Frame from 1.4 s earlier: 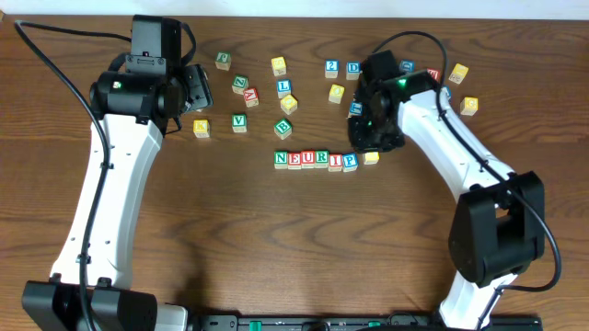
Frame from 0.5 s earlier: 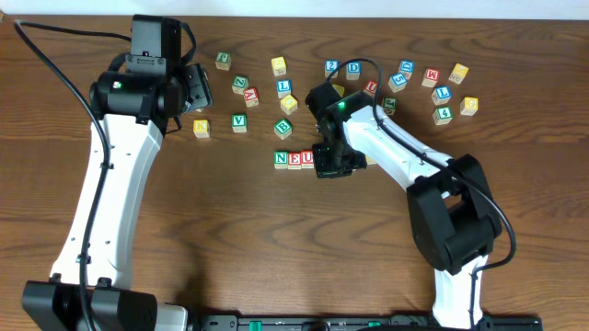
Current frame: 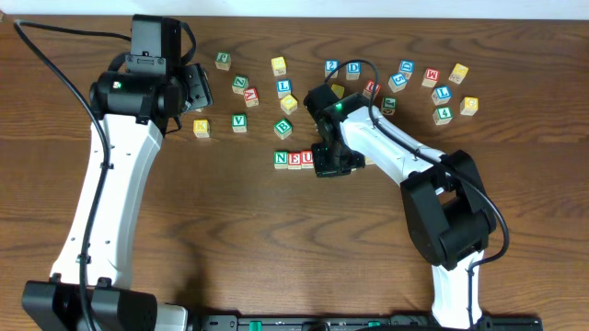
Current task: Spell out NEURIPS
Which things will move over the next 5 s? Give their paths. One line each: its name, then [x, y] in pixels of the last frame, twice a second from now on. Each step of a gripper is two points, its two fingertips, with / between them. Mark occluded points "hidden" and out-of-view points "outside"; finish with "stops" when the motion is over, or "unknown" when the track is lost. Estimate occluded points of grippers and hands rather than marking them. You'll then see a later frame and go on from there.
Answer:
robot's right gripper: [333, 174]/[333, 174] [333, 171]/[333, 171] [335, 174]/[335, 174] [349, 168]/[349, 168] [350, 175]/[351, 175] [349, 175]/[349, 175] [347, 170]/[348, 170] [350, 172]/[350, 172] [387, 147]/[387, 147] [390, 155]/[391, 155] [384, 152]/[385, 152]

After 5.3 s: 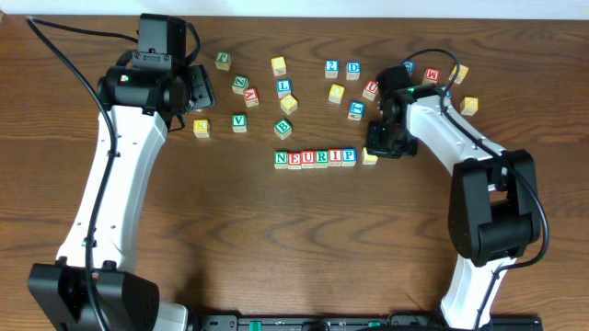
robot's right gripper: [381, 153]/[381, 153] [374, 153]/[375, 153] [368, 150]/[369, 150] [366, 138]/[368, 138] [354, 128]/[355, 128] [353, 136]/[354, 136] [355, 142]/[356, 142] [355, 143]/[356, 143] [352, 138]/[353, 138] [332, 132]/[335, 132] [326, 136]/[328, 136]

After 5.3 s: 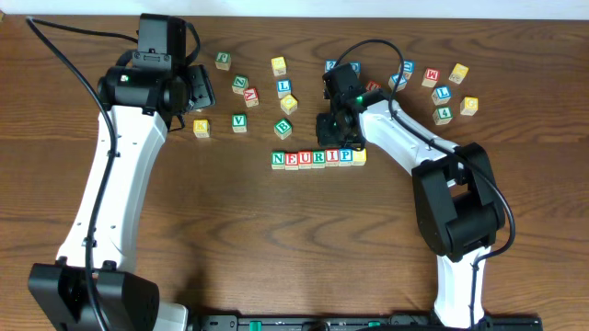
robot's left gripper: [165, 97]/[199, 89] [165, 97]/[199, 89] [165, 97]/[199, 89] [165, 97]/[199, 89] [165, 97]/[199, 89] [164, 93]/[198, 86] [112, 95]/[149, 83] [116, 106]/[152, 94] stops
robot's right gripper: [327, 138]/[329, 138] [327, 142]/[329, 142] [326, 144]/[328, 144] [326, 145]/[328, 145] [326, 145]/[328, 146] [338, 115]/[349, 116] [353, 98]/[370, 99] [369, 141]/[377, 142] [371, 148]/[380, 149] stops

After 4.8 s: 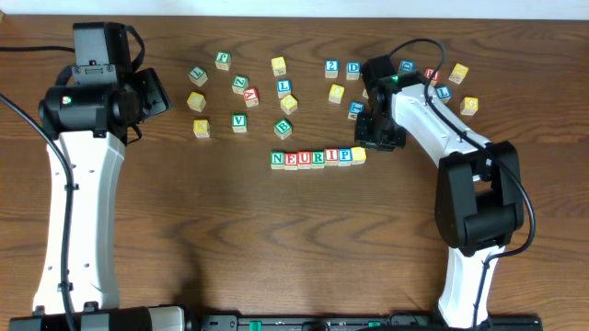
robot's right gripper: [367, 146]/[376, 147] [363, 128]/[374, 129] [322, 120]/[329, 121] [326, 132]/[326, 132] [326, 138]/[326, 138] [327, 143]/[327, 143] [328, 145]/[328, 145] [327, 144]/[328, 144] [331, 112]/[344, 113] [372, 77]/[422, 84] [391, 87]/[443, 94]

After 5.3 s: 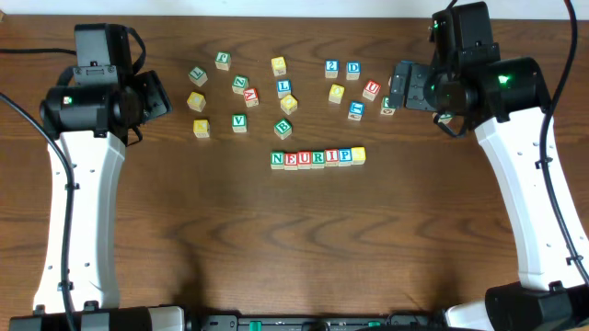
robot's left gripper: [116, 110]/[153, 97] [116, 110]/[153, 97] [117, 111]/[154, 98] [117, 111]/[154, 98] [117, 111]/[154, 98] [117, 111]/[154, 98] [117, 111]/[154, 98] [117, 112]/[154, 99] [112, 111]/[150, 98] [127, 162]/[163, 150] [132, 179]/[167, 168]
robot's right gripper: [395, 87]/[448, 93] [440, 62]/[502, 66] [451, 128]/[510, 126] [432, 180]/[486, 176] [423, 189]/[474, 185] stops

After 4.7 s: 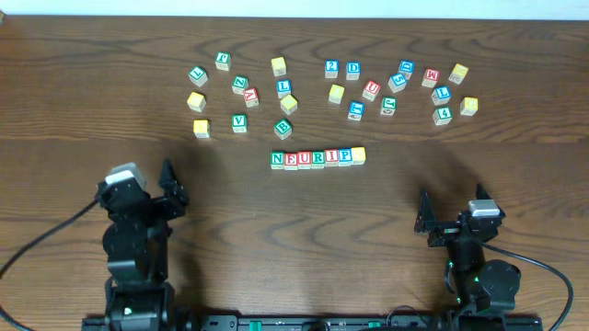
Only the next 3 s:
robot's left gripper: [130, 171]/[165, 160] [134, 183]/[168, 173] [136, 190]/[170, 180] [141, 194]/[174, 185] stops

